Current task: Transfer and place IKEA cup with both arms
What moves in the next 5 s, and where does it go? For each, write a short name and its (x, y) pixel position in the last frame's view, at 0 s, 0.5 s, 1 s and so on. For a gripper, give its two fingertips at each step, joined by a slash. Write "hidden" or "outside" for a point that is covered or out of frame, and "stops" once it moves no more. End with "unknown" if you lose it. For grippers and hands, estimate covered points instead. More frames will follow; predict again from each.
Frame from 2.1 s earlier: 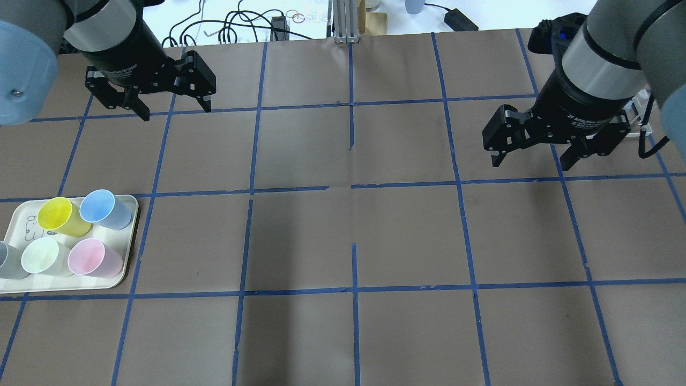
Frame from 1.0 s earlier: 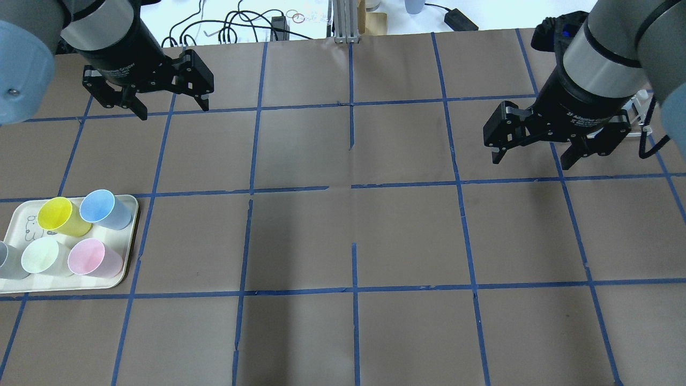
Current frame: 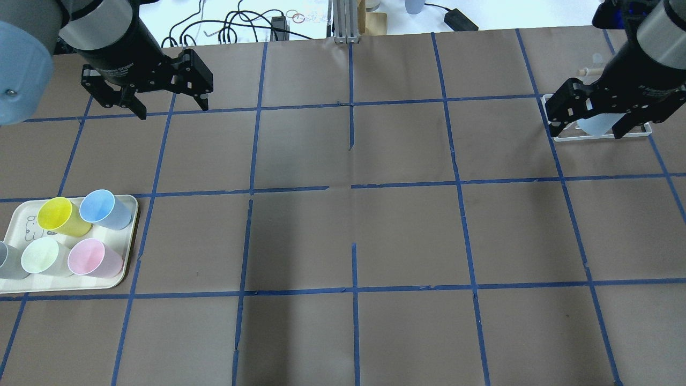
robot's right gripper: (555, 131)/(614, 132) (595, 119)/(649, 113) (619, 116)/(667, 105) (616, 112)/(659, 99) (608, 107)/(648, 93) (600, 107)/(639, 94) (596, 110)/(634, 97) (596, 112)/(629, 101) (597, 112)/(629, 102) (599, 111)/(627, 102) (606, 103)/(635, 94)

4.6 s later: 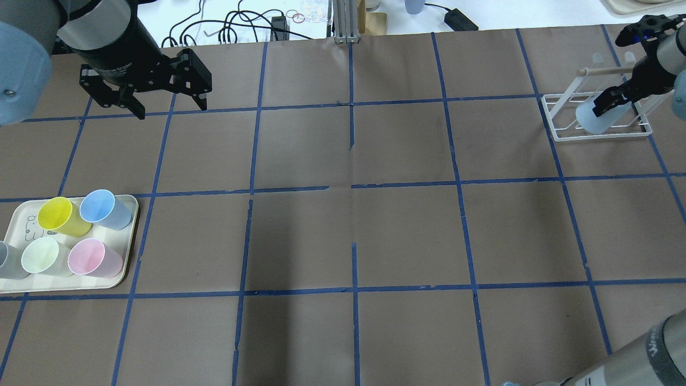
light blue cup: (600, 114) (610, 106) (622, 102) (634, 99) (625, 98) (556, 105) (474, 114) (397, 104) (353, 76) (354, 50) (339, 52)
robot's left gripper: (145, 114)/(202, 106) (146, 114)/(202, 106) (147, 114)/(202, 106) (162, 114)/(212, 99) (175, 112)/(218, 91) (201, 108)/(234, 77) (235, 88)/(253, 45) (252, 64)/(259, 11) (261, 56)/(264, 1) (280, 54)/outside (289, 42)/outside
robot's right gripper: (600, 110)/(628, 101) (609, 102)/(638, 92) (623, 98)/(654, 87) (635, 93)/(668, 81) (635, 92)/(670, 81) (557, 97)/(588, 93) (467, 109)/(503, 106) (382, 104)/(416, 112) (350, 50)/(373, 80) (364, 20)/(371, 64) (346, 36)/(352, 80)

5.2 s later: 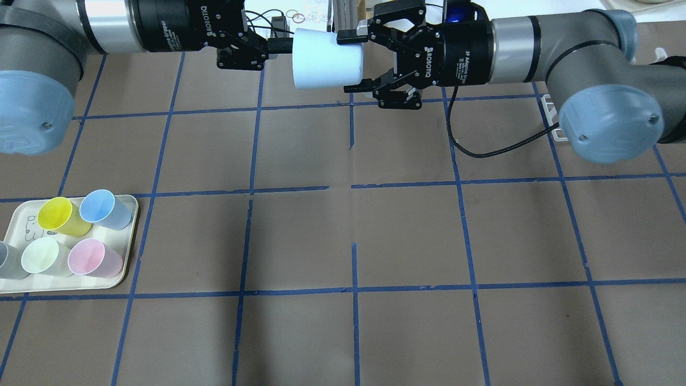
light blue cup: (327, 59) (318, 54) (315, 54) (315, 54) (317, 57) (303, 70) (284, 88) (238, 110) (112, 148) (33, 171) (7, 194)
robot's left gripper: (299, 43)/outside (306, 56)/outside (306, 57)/(308, 4) (312, 47)/(314, 15) (315, 37)/(316, 27) (316, 34)/(316, 32) (311, 47)/(311, 45) (245, 96)/(246, 95) (127, 137)/(128, 136) (37, 167)/(38, 166) (2, 190)/(3, 190)
robot's right gripper: (337, 41)/(344, 85) (328, 36)/(334, 81) (326, 36)/(331, 81) (325, 37)/(332, 82) (326, 36)/(332, 83) (331, 26)/(338, 87) outside/(387, 64) (417, 34)/(432, 88) (441, 99)/(482, 133) (472, 136)/(528, 147) (497, 152)/(560, 154)

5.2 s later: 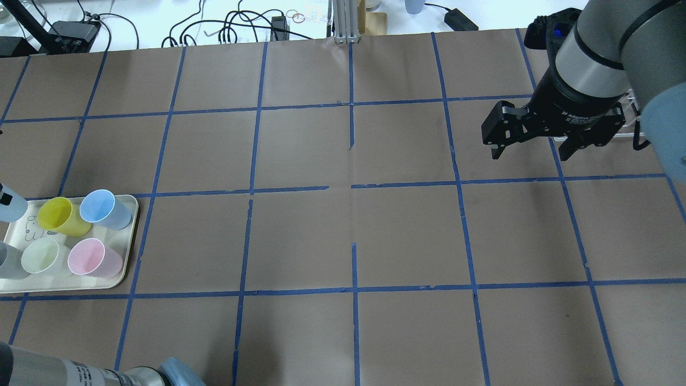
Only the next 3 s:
light blue cup: (3, 204) (18, 217) stops
robot's left gripper: (4, 201)/(6, 201) (16, 212)/(19, 212) outside/(21, 207) outside/(34, 181) (58, 161)/(105, 155) (130, 151)/(181, 144) (164, 139)/(219, 134)
robot's right gripper: (497, 153)/(558, 155) (487, 145)/(546, 148) stops

